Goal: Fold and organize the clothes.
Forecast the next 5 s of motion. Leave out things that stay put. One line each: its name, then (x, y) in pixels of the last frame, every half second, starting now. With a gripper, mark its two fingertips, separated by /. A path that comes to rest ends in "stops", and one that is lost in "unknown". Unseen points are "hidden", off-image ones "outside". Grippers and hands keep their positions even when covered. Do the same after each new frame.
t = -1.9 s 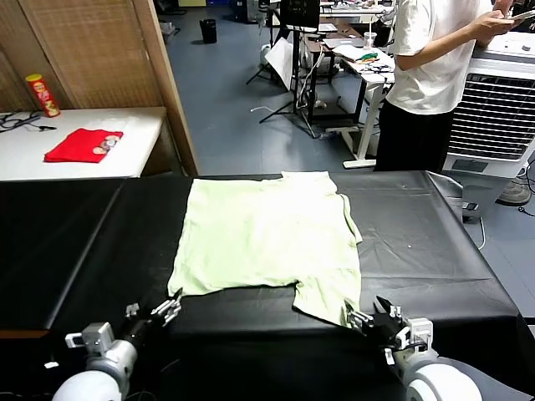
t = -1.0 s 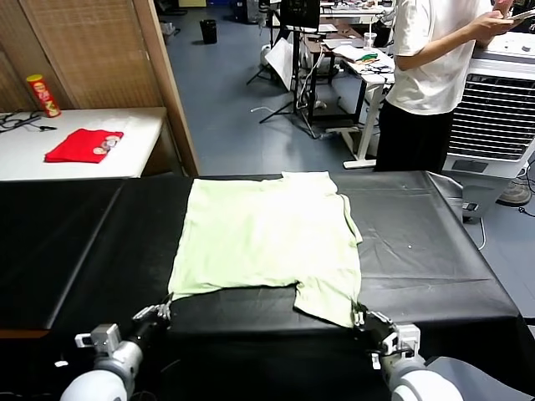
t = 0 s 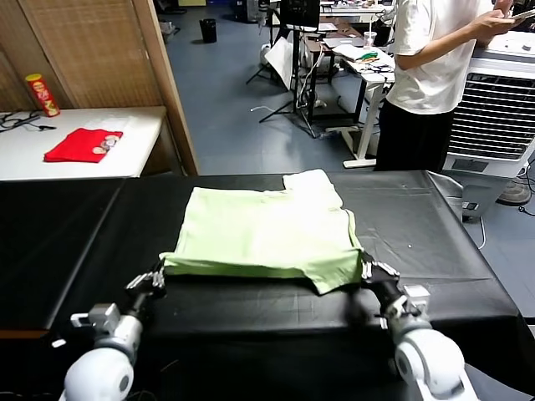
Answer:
light green shirt: (269, 232) (267, 228) (267, 228) (267, 228) (267, 231) (269, 254) (268, 265) stops
robot's left gripper: (165, 261)/(168, 261) (169, 243)/(172, 243) (158, 250)/(185, 250) (162, 260)/(187, 259) (172, 265)/(175, 265) (164, 290)/(167, 290) (149, 304)/(167, 308) (142, 253)/(175, 254) (175, 215)/(202, 214) (181, 214)/(207, 215) (193, 213)/(201, 213)
robot's right gripper: (358, 245)/(355, 245) (339, 229)/(337, 230) (361, 245)/(333, 251) (351, 261)/(338, 264) (355, 264)/(352, 265) (367, 295)/(365, 295) (376, 306)/(350, 312) (383, 227)/(352, 231) (359, 196)/(333, 199) (342, 200)/(318, 202) (327, 205)/(325, 205)

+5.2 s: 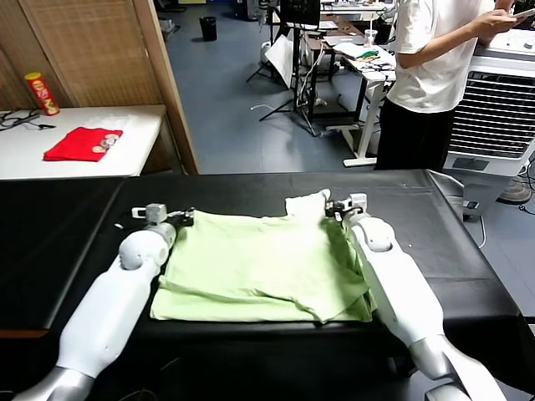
light green shirt: (267, 267) (266, 272) (265, 278) (264, 283) stops
robot's left gripper: (195, 211)/(197, 211) (178, 211)/(180, 211) (163, 232)/(166, 232) (160, 259)/(163, 259) (157, 276)/(160, 276) (153, 273)/(170, 277) (157, 250)/(187, 252) (167, 257)/(193, 256) (172, 253)/(174, 253) (151, 253)/(175, 252) (149, 278)/(179, 274)
robot's right gripper: (328, 196)/(326, 197) (341, 199)/(339, 200) (346, 234)/(344, 234) (350, 261)/(348, 261) (351, 277)/(348, 277) (367, 264)/(346, 270) (366, 239)/(338, 245) (356, 244)/(337, 247) (350, 249)/(346, 249) (369, 242)/(340, 246) (364, 243)/(334, 247)

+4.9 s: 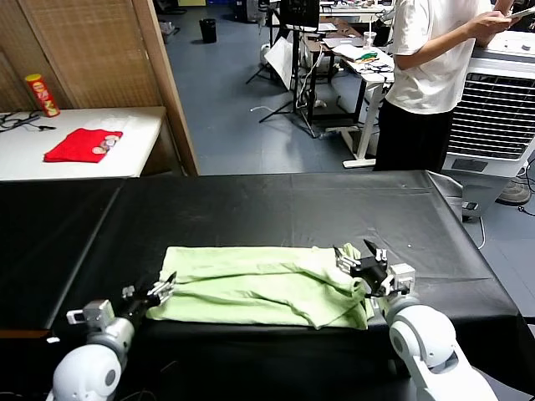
light green shirt: (263, 286) (264, 286) (226, 284) (212, 283) (239, 284) (247, 284) stops
robot's left gripper: (148, 273)/(178, 269) (165, 284)/(176, 283) (144, 273)/(147, 273) (125, 258)/(128, 259) (240, 267)/(243, 267) (284, 269)/(288, 269) (274, 271)/(305, 271) (220, 265)/(252, 266) (210, 268)/(242, 268) (198, 268)/(226, 264) (200, 278)/(221, 268)
robot's right gripper: (364, 242)/(334, 246) (362, 244)/(331, 249) (362, 241)/(332, 246) (363, 244)/(332, 249) (370, 250)/(339, 254) (365, 249)/(335, 254) (334, 243)/(306, 253) (286, 253)/(261, 273) (305, 239)/(278, 254) (335, 236)/(305, 247) (336, 238)/(305, 248)

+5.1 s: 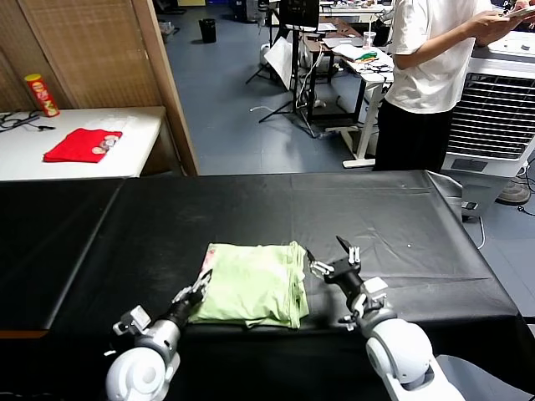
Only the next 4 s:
light green shirt: (251, 285) (214, 274) (133, 252) (140, 253) (170, 259) (199, 265) (200, 265) (227, 251) (227, 251)
robot's left gripper: (202, 278)/(219, 269) (188, 261)/(190, 261) (103, 233)/(107, 233) (162, 234)/(165, 234) (250, 259)/(273, 266) (224, 257)/(259, 266) (203, 265)/(239, 273) (187, 273)/(223, 278) (167, 274)/(203, 276)
robot's right gripper: (336, 238)/(305, 248) (342, 240)/(311, 249) (339, 242)/(308, 252) (343, 248)/(312, 257) (326, 257)/(297, 266) (278, 259)/(253, 259) (254, 251)/(242, 250) (272, 212)/(265, 218) (335, 232)/(306, 250)

